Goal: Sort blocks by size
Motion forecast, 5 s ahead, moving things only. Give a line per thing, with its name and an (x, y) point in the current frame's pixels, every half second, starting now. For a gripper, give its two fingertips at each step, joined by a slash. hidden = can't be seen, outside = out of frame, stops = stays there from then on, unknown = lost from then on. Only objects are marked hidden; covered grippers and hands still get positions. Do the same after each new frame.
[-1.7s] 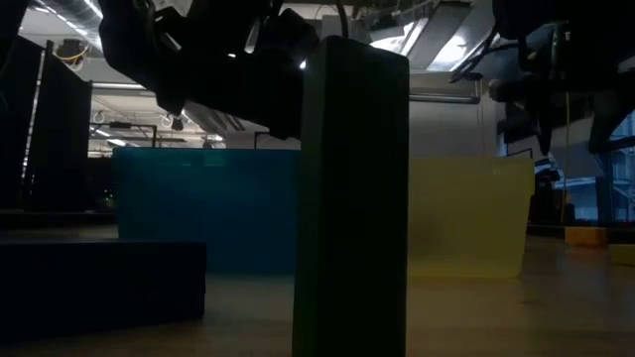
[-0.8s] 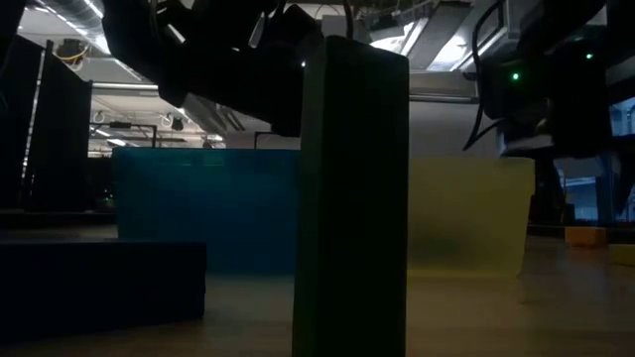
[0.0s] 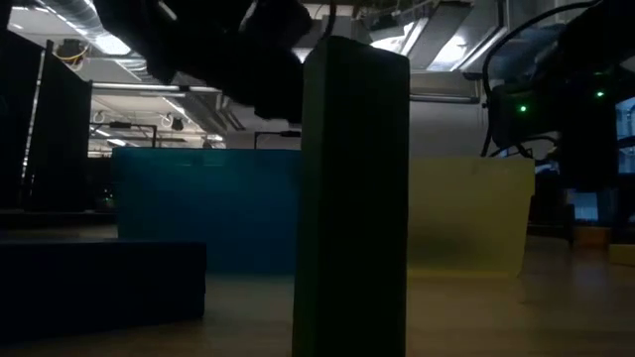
small orange block: (590, 237) hidden hidden (419, 107) hidden hidden hidden hidden hidden hidden hidden
robot's left gripper: (353, 121)/(350, 119) (301, 103)/(299, 103) (235, 100)/(236, 98) (169, 127)/(170, 124) (100, 138)/(97, 131) (68, 145)/(56, 136) (30, 160)/(1, 150) outside outside outside outside
robot's right gripper: (575, 244)/(615, 247) (553, 237)/(585, 239) (445, 170)/(467, 179) (401, 96)/(418, 119) (386, 109)/(409, 141) (387, 110)/(410, 142) (387, 110)/(410, 142) (390, 111)/(410, 142) (394, 109)/(413, 141) (396, 108)/(414, 140) (391, 79)/(407, 113)

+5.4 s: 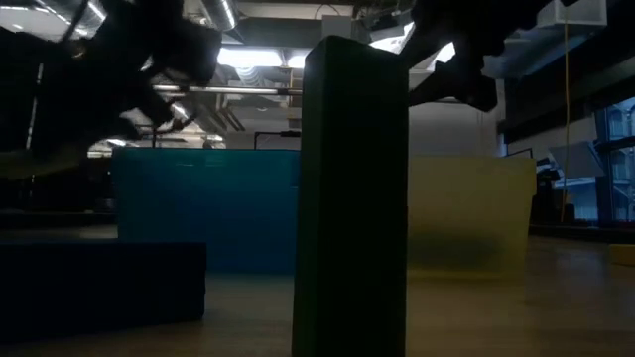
yellow block: (36, 162) (217, 132) hidden hidden hidden hidden hidden hidden hidden hidden hidden
robot's left gripper: (54, 165)/(40, 159) (258, 123)/(255, 117) (285, 152)/(279, 151) (272, 145)/(280, 145) (264, 181)/(274, 174) (259, 208)/(270, 201) (261, 216)/(273, 210) (257, 217)/(269, 212) (253, 219)/(261, 216) (258, 214)/(259, 214) (296, 165)/(297, 164)
robot's right gripper: (387, 65)/(400, 96) (384, 111)/(400, 129) (401, 139)/(418, 151) stops

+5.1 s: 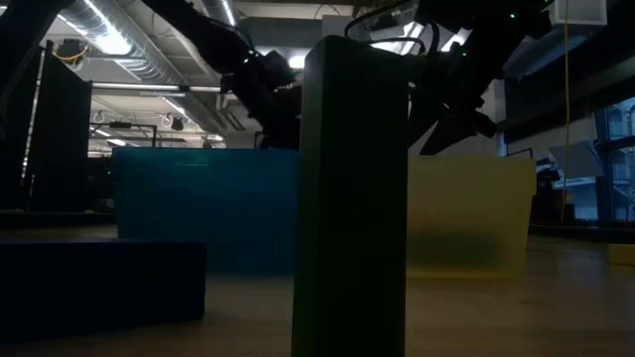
robot's left gripper: (308, 158)/(308, 158) (346, 140)/(347, 139) (364, 130)/(365, 129) (353, 119)/(355, 117) (288, 104)/(290, 100) (237, 135)/(236, 131) (211, 138)/(211, 133) (208, 135)/(208, 129) (208, 133)/(207, 127) (207, 135)/(206, 129) (175, 133)/(167, 119)
robot's right gripper: (401, 142)/(418, 153) (401, 142)/(418, 152) (415, 116)/(431, 126) (428, 125)/(443, 133) (470, 158)/(484, 157) (476, 188)/(480, 184) (481, 211)/(482, 206) (484, 228)/(484, 225) (478, 217)/(479, 216) (399, 154)/(401, 155) (357, 162)/(358, 163)

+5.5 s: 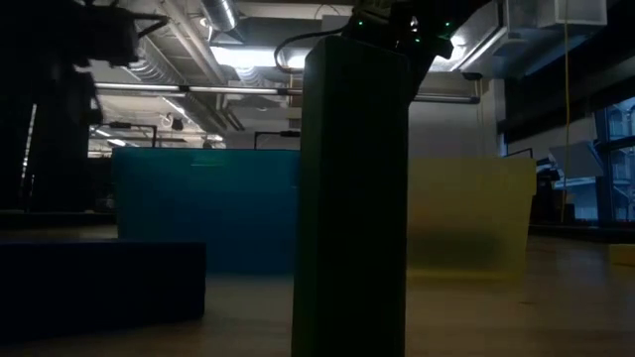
robot's left gripper: (62, 109)/(50, 87) outside outside outside outside outside outside outside outside (32, 213)/(35, 209) (189, 121)/(192, 108)
robot's right gripper: (350, 162)/(353, 163) (350, 162)/(353, 163) (351, 162)/(353, 163) (350, 162)/(353, 163) (350, 161)/(353, 162) (350, 161)/(353, 162) (350, 161)/(353, 162) (350, 161)/(353, 162) (350, 161)/(353, 162) (352, 153)/(355, 154) (356, 145)/(359, 147)

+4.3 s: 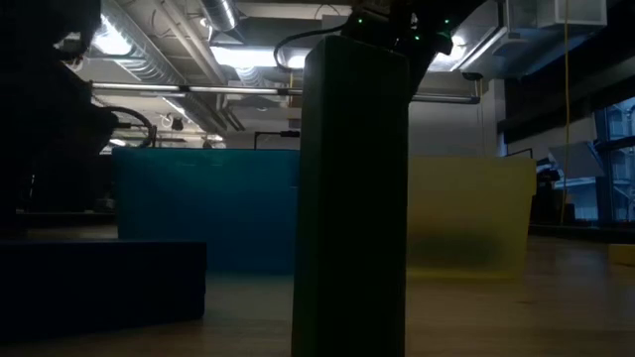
robot's left gripper: (1, 234)/(4, 231) (109, 168)/(112, 158) (239, 109)/(239, 96) (258, 137)/(253, 120) (261, 134)/(250, 122) stops
robot's right gripper: (352, 160)/(355, 161) (357, 146)/(360, 147) (354, 133)/(354, 138) (354, 55)/(345, 70) outside outside outside outside (308, 4)/(292, 50) (302, 9)/(287, 51) outside/(266, 25)

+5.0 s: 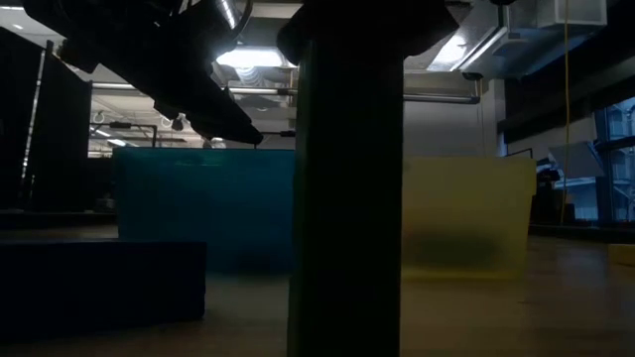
tall green block: (347, 202) (347, 202) (347, 202) (319, 187) (288, 170) (241, 89) hidden hidden hidden hidden hidden
robot's left gripper: (258, 138)/(247, 125) (258, 138)/(247, 125) (258, 138)/(247, 125) (258, 138)/(247, 125) (258, 138)/(247, 125) (242, 113)/(229, 98) (152, 92)/(112, 67) (62, 122)/outside outside outside outside
robot's right gripper: outside/(266, 25) outside/(280, 17) (319, 2)/(299, 48) (326, 33)/(304, 73) (309, 64)/(299, 81) (234, 12)/(234, 24) (227, 70)/(228, 74) (227, 82)/(230, 86) stops

